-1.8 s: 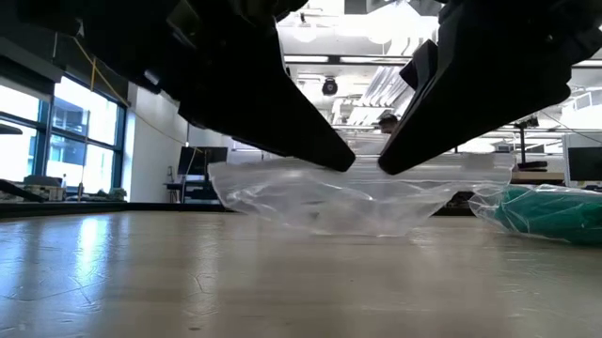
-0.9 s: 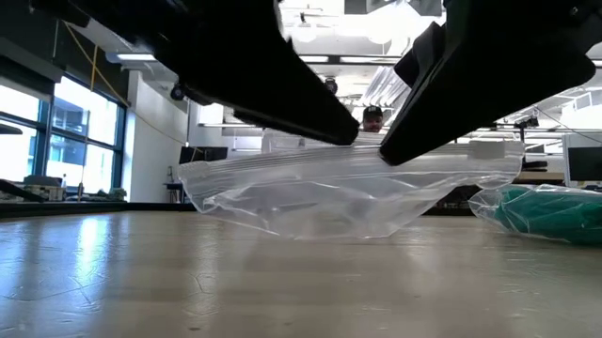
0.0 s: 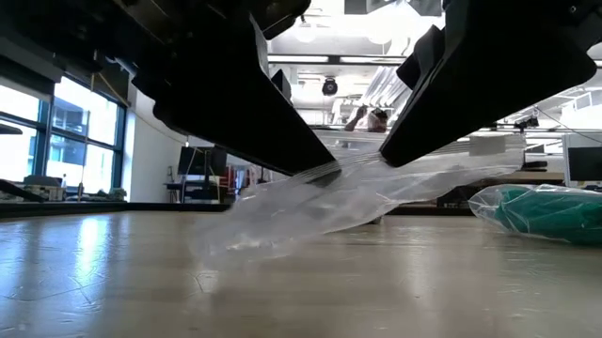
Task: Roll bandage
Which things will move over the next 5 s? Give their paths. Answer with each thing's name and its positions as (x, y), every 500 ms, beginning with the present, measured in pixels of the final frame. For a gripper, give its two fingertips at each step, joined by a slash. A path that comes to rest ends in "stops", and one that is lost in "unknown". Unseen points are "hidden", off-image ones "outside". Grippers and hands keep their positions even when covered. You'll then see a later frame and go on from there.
clear zip bag: (346, 197) (356, 222) (340, 182) (355, 112) (360, 105) (348, 92) (343, 97) (356, 101) (356, 107) stops
robot's left gripper: (340, 182)/(338, 179) (348, 217)/(348, 212) (335, 142)/(335, 142) outside outside outside outside outside outside (372, 28)/outside (375, 56)/(387, 28)
robot's right gripper: (384, 185)/(384, 185) (383, 183)/(379, 183) (409, 164)/(382, 166) outside outside (376, 29)/(356, 19) (380, 38)/(362, 28) (458, 76)/(423, 77) (414, 74)/(413, 74) (402, 74)/(402, 74) (403, 73)/(403, 73)

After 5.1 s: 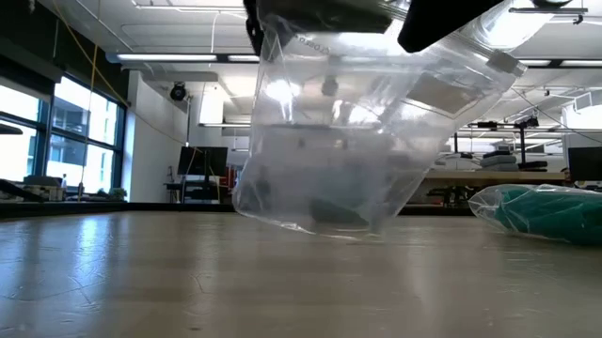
clear zip bag: (359, 108) (358, 109) (339, 118) (327, 88) (316, 48) (310, 75) (267, 108) (204, 140) (195, 158) (202, 172) (229, 175)
green bandage roll: (345, 210) (345, 210) (345, 210) (345, 210) (345, 210) (345, 210) (345, 210) (345, 210) (342, 209) (338, 207) (342, 148)
robot's left gripper: (389, 28)/outside (379, 38)/(395, 3) (339, 98)/(349, 82) (319, 48)/(322, 46) outside outside (263, 32)/(263, 32) (201, 85)/(201, 85) (218, 123)/(218, 123) (217, 141)/(217, 141) (227, 153)/(227, 153)
robot's right gripper: (405, 73)/(405, 73) (401, 69)/(401, 69) (399, 63)/(399, 63) (398, 55)/(398, 55) (344, 25)/(344, 25) outside outside (421, 167)/(417, 163) (386, 189)/(389, 188) (348, 230)/(352, 226) (342, 188)/(343, 189)

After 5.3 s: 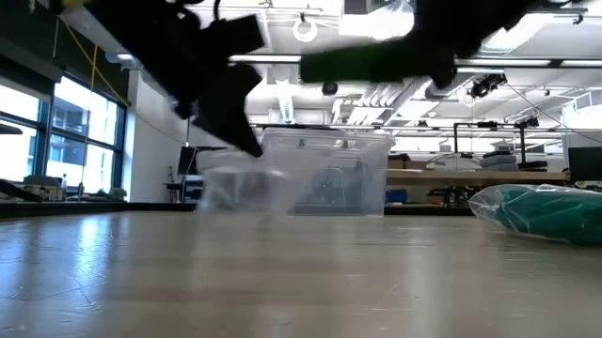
clear zip bag: (256, 178) (307, 167) (313, 127) (310, 88) (293, 70) (329, 105) (324, 115) (341, 89) (342, 83) (338, 83) (380, 90)
green bandage roll: (356, 64) (348, 96) (353, 92) (358, 88) (326, 67) (351, 90) (318, 129) (317, 105) (318, 103) (316, 110) (379, 122)
robot's left gripper: (261, 152)/(261, 152) (309, 123)/(309, 123) (329, 81)/(329, 81) (343, 59)/(343, 59) (356, 32)/(356, 32) (341, 33)/(341, 33) (310, 37)/(310, 36) (307, 16)/(307, 15) (303, 10)/(303, 10) (303, 6)/(303, 6) outside
robot's right gripper: (368, 93)/(368, 96) (368, 128)/(369, 129) (395, 145)/(397, 146) (371, 116)/(374, 118) (339, 79)/(348, 89) (371, 48)/(380, 93) outside (457, 66)/(448, 74) (391, 3)/(380, 24) (387, 12)/(386, 12) (409, 10)/(409, 10)

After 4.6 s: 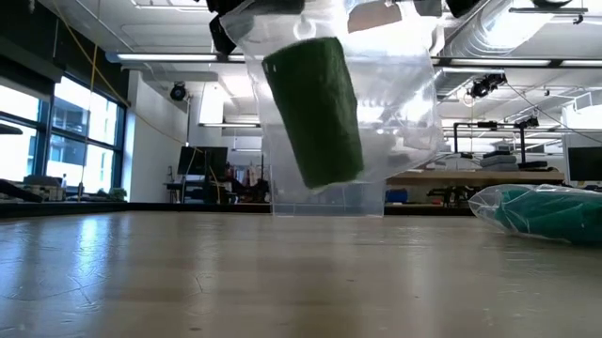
clear zip bag: (337, 83) (390, 92) (402, 87) (411, 83) (427, 91) (426, 83) (403, 96) (365, 124) (365, 113) (388, 116) (387, 119)
green bandage roll: (315, 112) (395, 125) (397, 117) (400, 117) (409, 131) (404, 121) (373, 131) (325, 157) (325, 148) (350, 156) (352, 159)
robot's left gripper: (303, 7)/(303, 7) outside outside outside outside outside outside (395, 28)/(395, 28) (397, 21)/(397, 21) (399, 17)/(400, 15) (430, 5)/outside
robot's right gripper: (389, 10)/(389, 10) (417, 10)/(417, 10) outside outside outside outside outside outside/(445, 3) outside/(426, 6) (426, 0)/(426, 0) (426, 12)/(426, 12)

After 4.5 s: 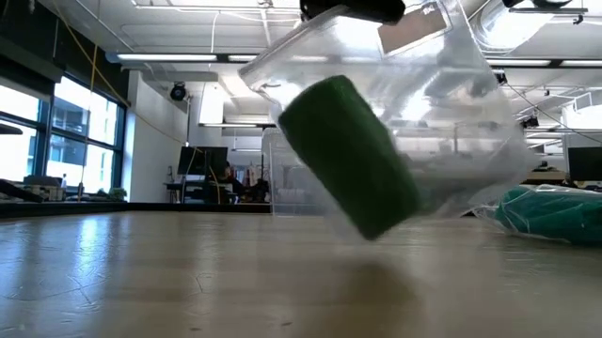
clear zip bag: (388, 116) (387, 119) (386, 122) (393, 123) (420, 122) (414, 137) (411, 136) (391, 135) (351, 131) (352, 128) (340, 122)
green bandage roll: (350, 156) (352, 159) (355, 161) (363, 162) (387, 162) (371, 177) (369, 177) (357, 176) (327, 173) (325, 172) (314, 163)
robot's left gripper: (399, 17)/(400, 15) (430, 5)/outside (428, 5)/(429, 3) (370, 75)/(371, 74) (366, 80)/(370, 72) outside (438, 17)/(446, 12) (412, 35)/(414, 34) (389, 20)/(391, 18) stops
robot's right gripper: (426, 0)/(426, 0) (426, 12)/(426, 12) (427, 13)/(427, 13) (428, 9)/(428, 9) (432, 13)/(432, 13) (439, 33)/(439, 33) (439, 31)/(439, 31) (438, 29)/(438, 29) (425, 7)/(423, 12) (395, 19)/(393, 28) (387, 30)/(387, 30)

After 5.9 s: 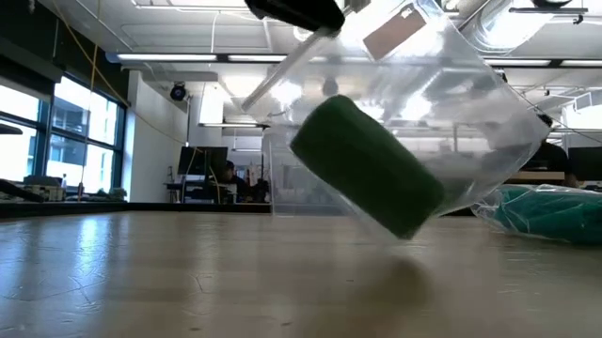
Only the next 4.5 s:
clear zip bag: (395, 118) (393, 115) (404, 124) (404, 126) (404, 129) (404, 131) (399, 138) (394, 144) (403, 130) (451, 70)
green bandage roll: (368, 166) (369, 164) (396, 171) (398, 176) (399, 180) (401, 185) (406, 192) (412, 199) (410, 176) (457, 115)
robot's left gripper: (340, 31)/(342, 26) outside outside (357, 15)/(358, 11) (383, 7)/outside (362, 49)/(362, 47) (333, 77)/(333, 75) (331, 74)/(331, 73) (326, 90)/(326, 87) (346, 65)/(346, 65)
robot's right gripper: outside outside outside outside outside outside outside (333, 81)/(327, 90) (341, 51)/(341, 51) outside

